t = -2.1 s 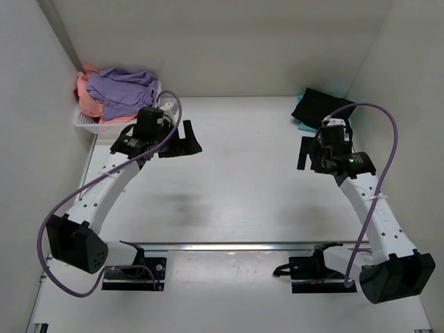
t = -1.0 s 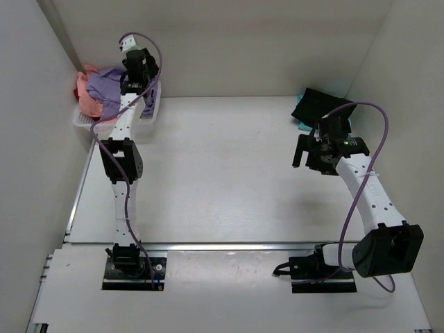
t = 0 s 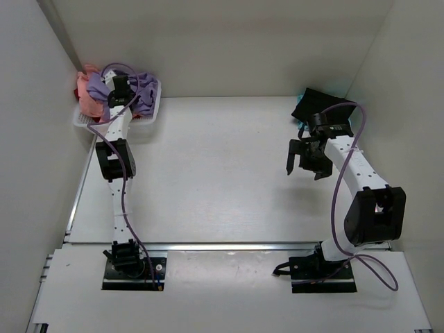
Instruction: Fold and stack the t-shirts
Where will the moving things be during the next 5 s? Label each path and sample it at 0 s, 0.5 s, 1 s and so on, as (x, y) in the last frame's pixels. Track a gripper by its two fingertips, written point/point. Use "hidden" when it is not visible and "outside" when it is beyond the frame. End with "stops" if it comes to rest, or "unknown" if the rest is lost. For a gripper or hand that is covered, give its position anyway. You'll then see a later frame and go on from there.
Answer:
purple t-shirt: (123, 93) (138, 85) (217, 127) (212, 204) (212, 204) (212, 204) (218, 190) (225, 170) (221, 166) (217, 165) (230, 165)
robot's left gripper: (133, 99)/(133, 99) (147, 47)/(147, 47) (178, 90)/(178, 90) (195, 171)/(197, 169) (189, 184)/(196, 178) (186, 200)/(195, 195) (191, 187)/(191, 187) (177, 130)/(177, 130) (132, 108)/(132, 108) (131, 100)/(131, 100) (175, 125)/(179, 121)
robot's right gripper: (289, 173)/(316, 178) (290, 173)/(312, 177) (291, 178)/(313, 182) (273, 189)/(287, 189) (240, 219)/(250, 216) (236, 226)/(248, 224) (246, 223)/(248, 223) (296, 166)/(298, 166) (340, 159)/(342, 159) (349, 149)/(351, 150) (309, 152)/(320, 154)

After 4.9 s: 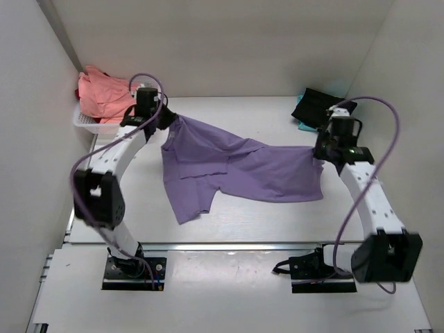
purple t-shirt: (230, 165) (232, 164) (232, 164) (232, 164) (232, 163) (228, 130) (227, 117) (231, 135) (243, 120) (242, 107) (234, 137)
robot's left gripper: (175, 116)/(176, 116) (168, 133)/(175, 125) (167, 202)/(177, 194) (177, 206)/(178, 206) (176, 203)/(176, 203) (155, 69)/(155, 69) (129, 53)/(129, 53) (133, 47)/(133, 47) (167, 66)/(167, 66) (143, 40)/(143, 40) (163, 156)/(163, 156)
robot's right gripper: (316, 150)/(318, 150) (316, 159)/(333, 165) (309, 183)/(328, 189) (309, 188)/(330, 195) (312, 191)/(314, 192) (320, 122)/(322, 123) (343, 112)/(345, 113) (342, 94)/(344, 95) (317, 84)/(319, 85) (343, 61)/(345, 61) (306, 170)/(308, 170)

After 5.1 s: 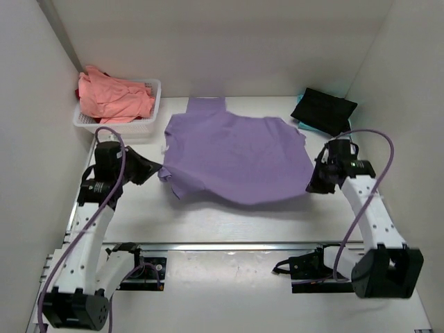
purple t-shirt: (232, 153) (231, 157) (236, 120) (233, 113) (231, 158) (236, 169) (235, 161) (234, 160) (234, 160) (234, 160) (229, 170)
robot's left gripper: (160, 165)/(160, 165) (148, 117)/(148, 117) (160, 57)/(160, 57) (137, 90)/(137, 90) (166, 204)/(166, 204) (167, 178)/(167, 178) (168, 145)/(168, 145) (170, 144)/(170, 144) (160, 158)/(170, 148) (173, 175)/(178, 171) (170, 200)/(170, 200)
robot's right gripper: (308, 189)/(310, 189) (317, 138)/(319, 139) (317, 74)/(319, 75) (320, 115)/(322, 115) (304, 208)/(306, 208) (309, 206)/(311, 207) (310, 194)/(312, 195) (312, 187)/(316, 190) (315, 175)/(324, 183) (299, 182)/(308, 187) (293, 188)/(304, 193)

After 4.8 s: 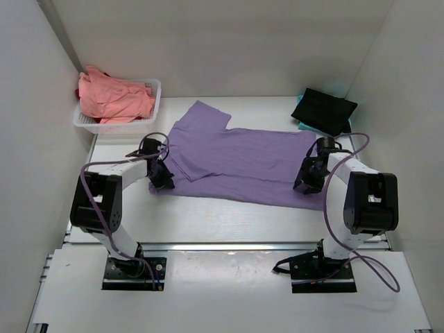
purple t-shirt: (233, 162) (224, 179) (222, 186) (222, 187) (222, 187) (222, 187) (222, 187) (222, 187) (227, 190) (226, 201) (226, 203)
robot's left gripper: (173, 187)/(173, 187) (165, 218)/(165, 218) (158, 219)/(162, 215) (169, 143)/(171, 142) (164, 138)/(173, 136) (170, 143)/(171, 143) (171, 144)/(171, 144) (168, 147)/(168, 147) (160, 151)/(160, 151) (156, 176)/(156, 176) (152, 189)/(155, 188)
robot's right gripper: (295, 187)/(305, 192) (288, 194)/(298, 197) (294, 208)/(306, 213) (294, 165)/(305, 170) (292, 143)/(302, 149) (292, 143)/(303, 149) (295, 142)/(306, 147) (295, 149)/(297, 150) (307, 153)/(309, 153) (310, 181)/(311, 182) (310, 191)/(315, 193)

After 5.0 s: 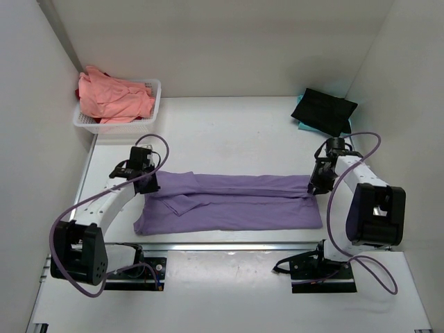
purple t-shirt: (226, 203) (226, 203) (234, 196) (246, 176) (242, 172) (230, 172) (227, 175) (227, 176) (226, 175) (223, 170) (223, 170)
robot's left gripper: (152, 189)/(155, 188) (154, 194)/(158, 193) (173, 196)/(176, 194) (206, 134)/(206, 134) (212, 124)/(212, 124) (201, 111)/(201, 111) (208, 109)/(208, 109) (198, 159)/(198, 159) (208, 188)/(208, 188) (202, 177)/(203, 176) (190, 207)/(200, 201)
robot's right gripper: (310, 191)/(315, 193) (307, 182)/(314, 185) (296, 184)/(298, 184) (296, 193)/(298, 194) (263, 210)/(264, 211) (237, 210)/(239, 210) (236, 219)/(238, 218) (256, 217)/(258, 217) (269, 225)/(274, 226) (261, 227)/(270, 229) (249, 227)/(259, 228)

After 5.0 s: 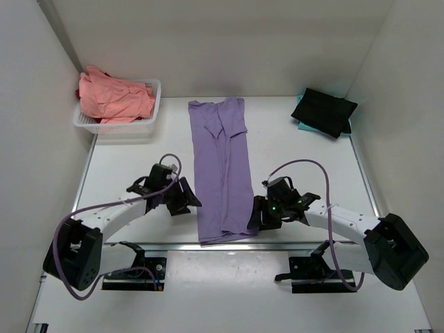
purple t-shirt: (223, 170) (223, 170) (222, 172) (221, 160) (221, 152) (221, 151) (221, 151) (220, 150) (219, 170) (219, 177) (216, 167)
robot's left gripper: (190, 211)/(201, 205) (199, 232)/(205, 228) (199, 239)/(199, 239) (199, 187)/(199, 187) (194, 159)/(198, 156) (190, 173)/(196, 167) (193, 194)/(203, 188) (198, 190)/(198, 190) (193, 212)/(193, 212) (190, 207)/(190, 207) (183, 144)/(189, 136)
robot's right gripper: (248, 227)/(259, 228) (244, 228)/(251, 229) (249, 237)/(251, 237) (246, 194)/(248, 194) (245, 154)/(249, 155) (252, 160)/(263, 163) (246, 187)/(257, 191) (246, 187)/(247, 187) (252, 211)/(254, 211) (252, 201)/(254, 201) (241, 125)/(253, 131)

